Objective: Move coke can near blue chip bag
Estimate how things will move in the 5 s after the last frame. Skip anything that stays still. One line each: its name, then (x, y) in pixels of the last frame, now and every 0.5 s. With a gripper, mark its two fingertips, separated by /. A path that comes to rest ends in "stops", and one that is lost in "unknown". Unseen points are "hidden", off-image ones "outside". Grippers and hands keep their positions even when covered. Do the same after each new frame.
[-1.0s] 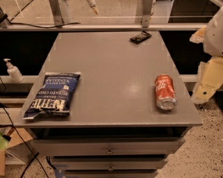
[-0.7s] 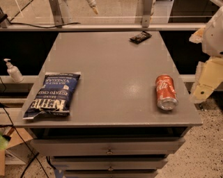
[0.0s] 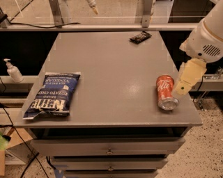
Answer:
red coke can: (167, 92) (166, 92) (166, 92) (166, 92) (166, 92) (164, 89) (163, 86) (148, 75) (130, 70) (114, 73) (106, 73)
robot gripper: (176, 95)/(178, 80) (173, 96)/(175, 81) (168, 99)/(171, 83) (163, 102)/(167, 86) (159, 106)/(162, 89) (157, 103)/(162, 88) (156, 99)/(162, 88) (150, 92)/(153, 81) (137, 87)/(139, 77) (125, 87)/(127, 77) (117, 87)/(120, 77)

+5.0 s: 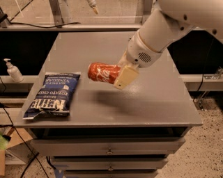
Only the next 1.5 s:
red coke can: (106, 73) (91, 80) (84, 84) (83, 87)
blue chip bag: (53, 96) (53, 96) (51, 96) (48, 97)
robot gripper: (117, 87)/(120, 77) (102, 93)/(104, 83) (94, 97)/(96, 87) (91, 99)/(94, 89)

